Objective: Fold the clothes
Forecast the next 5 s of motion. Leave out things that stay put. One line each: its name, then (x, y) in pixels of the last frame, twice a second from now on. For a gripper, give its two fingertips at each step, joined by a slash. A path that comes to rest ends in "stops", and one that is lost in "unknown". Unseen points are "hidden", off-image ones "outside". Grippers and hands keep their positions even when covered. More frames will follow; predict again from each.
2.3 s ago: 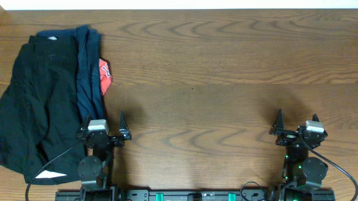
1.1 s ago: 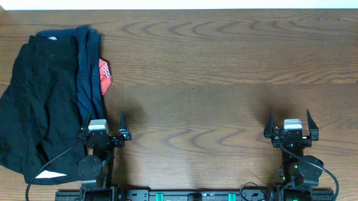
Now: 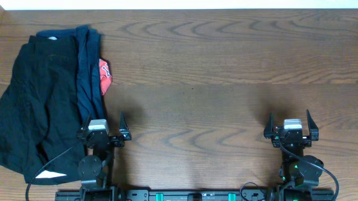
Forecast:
black shorts: (44, 109) (44, 109) (44, 109) (44, 109) (44, 109) (44, 109) (44, 109) (44, 109) (44, 109) (89, 102) (134, 95)
robot's left gripper: (92, 115)/(122, 112) (92, 115)/(122, 112) (92, 115)/(122, 112) (93, 114)/(122, 112) (105, 110)/(133, 113) (96, 86)/(127, 87) (97, 54)/(126, 52) (48, 67)/(69, 58) (43, 83)/(58, 73) (51, 78)/(52, 78) (90, 20)/(91, 20)
robot's right gripper: (273, 113)/(307, 111) (273, 113)/(307, 111) (273, 113)/(307, 111) (264, 113)/(297, 109) (256, 113)/(289, 102) (258, 79)/(291, 59) (246, 56)/(267, 44) (242, 62)/(260, 52) (242, 63)/(259, 55) (242, 63)/(259, 54) (253, 44)/(266, 37)

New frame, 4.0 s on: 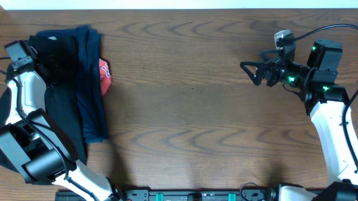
black shorts: (44, 109) (89, 102) (134, 95) (172, 90) (176, 95) (176, 95) (176, 95) (187, 100) (199, 104) stops
robot's left gripper: (43, 83)/(58, 73) (51, 78)/(52, 78) (90, 20)/(91, 20) (204, 50)/(205, 50) (188, 49)/(203, 49) (119, 58)/(134, 54) (122, 66)/(137, 61) stops
robot's right gripper: (242, 63)/(259, 55) (242, 63)/(259, 54) (253, 44)/(266, 37) (293, 34)/(310, 29) (297, 34)/(315, 31) (230, 40)/(246, 35) (218, 62)/(231, 62) (247, 103)/(247, 103) (249, 74)/(263, 75) (228, 65)/(238, 67) (227, 70)/(234, 72)

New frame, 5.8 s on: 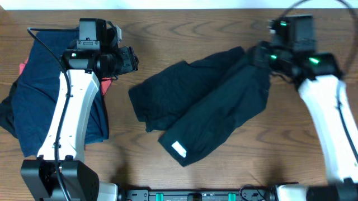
black shorts: (201, 102) (202, 103) (205, 104) (205, 104) (205, 104) (205, 104) (205, 104) (205, 103) (196, 95) (179, 82) (173, 82)
robot's left gripper: (122, 65)/(137, 61) (122, 65)/(137, 60) (122, 65)/(137, 61) (137, 48)/(156, 47) (189, 30)/(209, 37) (216, 51)/(232, 63) (215, 65)/(216, 66) (212, 71)/(213, 72) (200, 64)/(200, 64) (147, 58)/(148, 58) (149, 61)/(155, 61)
robot's right gripper: (257, 56)/(257, 56) (273, 117)/(273, 117) (279, 136)/(285, 139) (276, 116)/(303, 126) (280, 109)/(308, 121) (281, 108)/(309, 120) (281, 107)/(308, 119) (280, 105)/(307, 117) (279, 104)/(305, 116) (273, 80)/(294, 89) (237, 45)/(251, 50)

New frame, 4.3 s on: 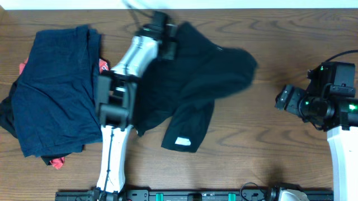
black shorts: (182, 83) (175, 82) (169, 82) (167, 82) (170, 81) (185, 78) (204, 76) (207, 75) (210, 73) (214, 72) (214, 72)
robot's left gripper: (164, 55)/(164, 55) (149, 64)/(151, 64) (143, 55)/(151, 55) (140, 53)/(149, 53) (138, 53)/(147, 53) stops
robot's right gripper: (279, 97)/(305, 109) (252, 46)/(269, 51) (227, 45)/(239, 53) (221, 48)/(230, 56) (225, 47)/(225, 47) (255, 30)/(255, 30) (265, 30)/(265, 30) (254, 27)/(280, 29) (251, 80)/(275, 86) (234, 100)/(248, 104) (240, 97)/(240, 97)

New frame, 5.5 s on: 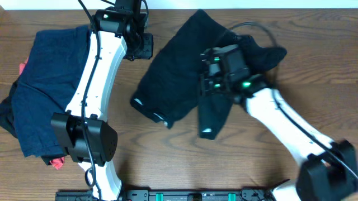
black shorts: (202, 73) (202, 74) (201, 74) (201, 74) (201, 74) (202, 75) (208, 81) (214, 89) (219, 95) (219, 94) (222, 90)
robot's left gripper: (137, 53)/(147, 53) (137, 53)/(147, 53) (137, 53)/(147, 53) (137, 53)/(147, 53) (137, 54)/(147, 54) (137, 54)/(147, 55) (137, 55)/(147, 55) (137, 54)/(147, 54) (141, 59)/(150, 59) (145, 70)/(154, 70) (145, 69)/(154, 69)
robot's right gripper: (198, 81)/(200, 81) (198, 104)/(214, 100) (206, 109)/(218, 107) (205, 111)/(219, 108) (206, 100)/(217, 98) (223, 106)/(223, 106) (271, 129)/(272, 130) (265, 126)/(286, 133) (240, 80)/(261, 82) (225, 73)/(244, 69) (226, 65)/(243, 60)

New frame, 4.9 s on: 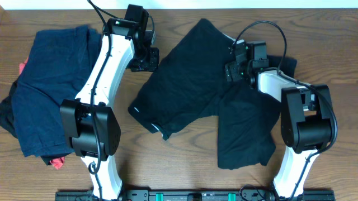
black shorts: (219, 92) (234, 85) (246, 80) (245, 81) (234, 75) (228, 70) stops
robot's left gripper: (145, 69)/(154, 69) (147, 68)/(156, 68) (171, 73)/(179, 74) (176, 81)/(176, 81) (143, 64)/(149, 63) (137, 66)/(150, 65) (154, 75)/(168, 76) (184, 110)/(195, 117) (206, 107)/(214, 122) (198, 106)/(207, 121) (209, 121)/(210, 123)
robot's right gripper: (226, 68)/(243, 62) (245, 57)/(263, 58) (267, 59)/(284, 70) (264, 57)/(281, 70) (251, 50)/(267, 61) (240, 49)/(260, 57) (258, 75)/(284, 81) (257, 88)/(283, 95) (257, 88)/(282, 94) stops

